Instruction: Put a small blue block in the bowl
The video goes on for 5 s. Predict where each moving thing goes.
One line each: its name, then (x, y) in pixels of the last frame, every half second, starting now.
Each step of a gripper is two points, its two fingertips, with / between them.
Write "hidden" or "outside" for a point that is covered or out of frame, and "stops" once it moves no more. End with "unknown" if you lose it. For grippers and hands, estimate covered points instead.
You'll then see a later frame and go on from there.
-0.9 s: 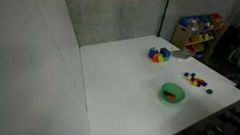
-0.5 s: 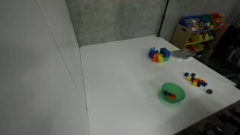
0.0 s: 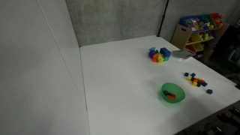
gripper: outside (221, 43)/(213, 49) (211, 57)/(204, 62) (206, 64)/(199, 69) (201, 63)/(195, 68) (196, 66)/(191, 71) (191, 68)/(186, 73) (189, 69)/(184, 74) (189, 72)/(184, 76) (187, 74)/(185, 77) (184, 71)/(183, 72)

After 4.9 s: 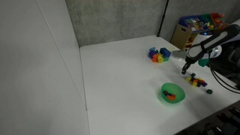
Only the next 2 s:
small blue block: (184, 72) (181, 70) (181, 74) (174, 89) (170, 93)
gripper: (185, 72)/(183, 73) (182, 69)/(180, 70) (181, 73)/(180, 75) (183, 76)/(180, 79) (190, 65)/(184, 70)

